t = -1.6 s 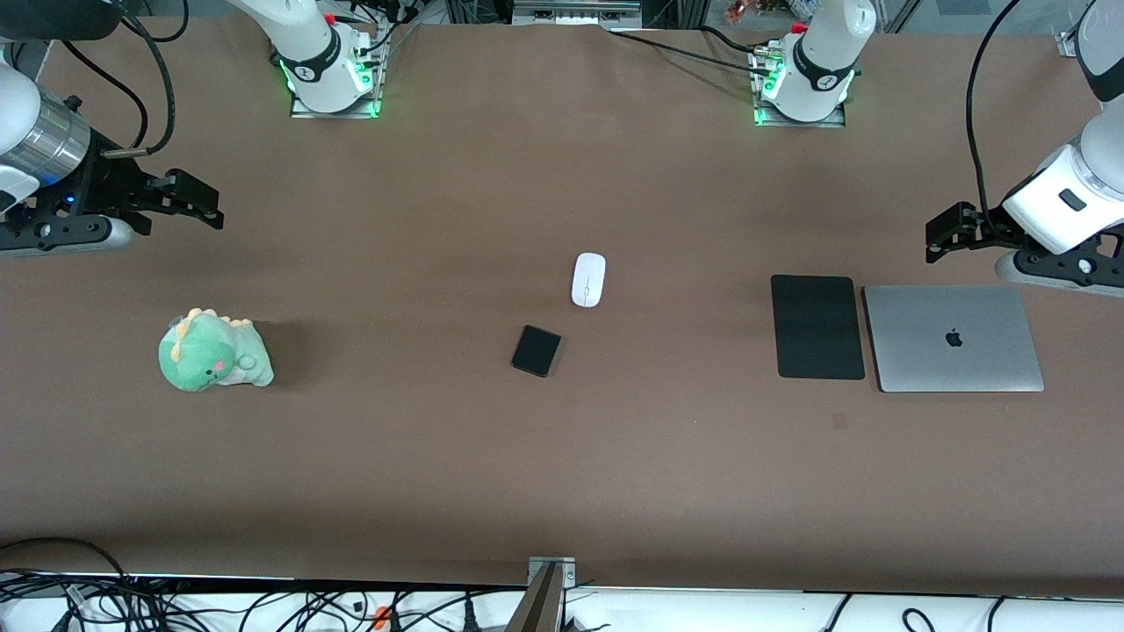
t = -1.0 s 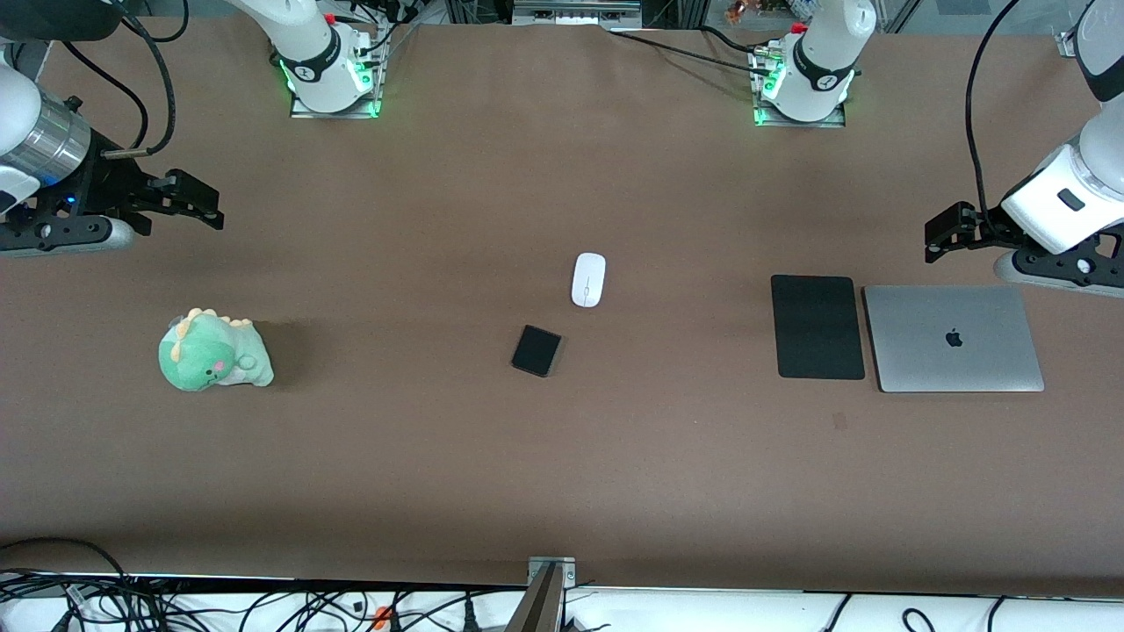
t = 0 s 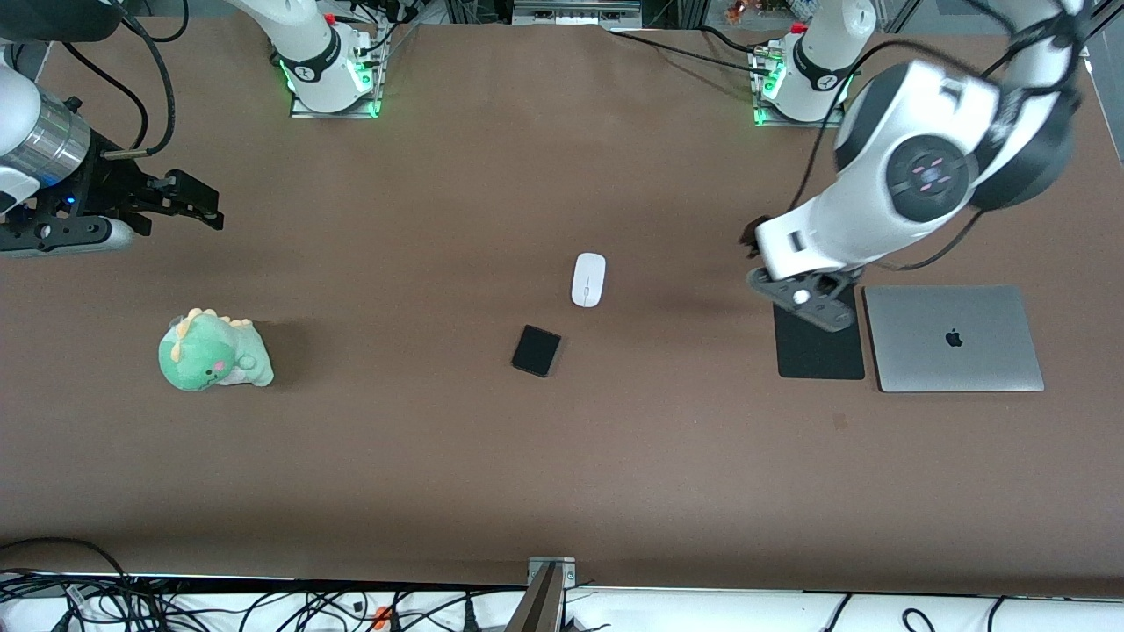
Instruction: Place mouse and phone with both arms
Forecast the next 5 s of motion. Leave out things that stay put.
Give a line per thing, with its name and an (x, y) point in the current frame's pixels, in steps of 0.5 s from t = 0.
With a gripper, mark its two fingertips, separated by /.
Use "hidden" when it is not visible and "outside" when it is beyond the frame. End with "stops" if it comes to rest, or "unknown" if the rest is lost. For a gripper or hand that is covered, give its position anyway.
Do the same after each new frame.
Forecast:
white computer mouse: (588, 279) hidden hidden hidden hidden hidden hidden (828, 321) (817, 323) stops
robot's left gripper: (757, 252)/(811, 279) (631, 306)/(677, 329) (579, 292)/(624, 307) (563, 279)/(605, 290) (573, 286)/(600, 294) (638, 308)/(670, 311) (809, 338)/(844, 339) (807, 337)/(837, 337) (799, 336)/(840, 337) (840, 344)/(899, 345) (879, 327)/(947, 338)
robot's right gripper: (153, 229)/(219, 224) (154, 230)/(219, 225) (155, 233)/(220, 228) (156, 233)/(221, 228) (157, 235)/(222, 229) (168, 245)/(232, 240) (273, 286)/(331, 289) (387, 313)/(437, 327) (472, 337)/(514, 357) (508, 341)/(549, 359) (518, 338)/(558, 355)

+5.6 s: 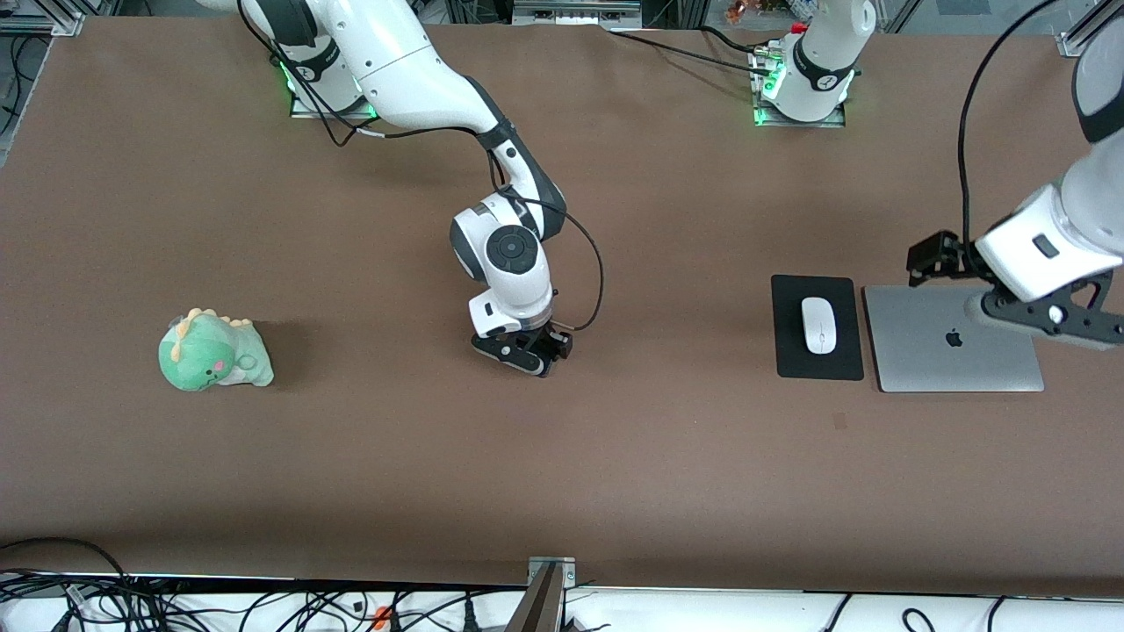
small black folded phone: (536, 349) (481, 364) (432, 376) (398, 376) (363, 376) (342, 376) stops
robot's left gripper: (915, 277)/(990, 293) (929, 229)/(1005, 238) (927, 223)/(1001, 232) (919, 223)/(990, 230) (902, 236)/(973, 240) stops
robot's right gripper: (521, 341)/(554, 355) (491, 349)/(527, 362) (394, 369)/(435, 373) (326, 377)/(366, 377) (324, 372)/(361, 373) (314, 374)/(359, 376) (280, 381)/(329, 383) (218, 323)/(273, 324) (167, 267)/(228, 267) (166, 264)/(228, 263) (155, 252)/(219, 250)

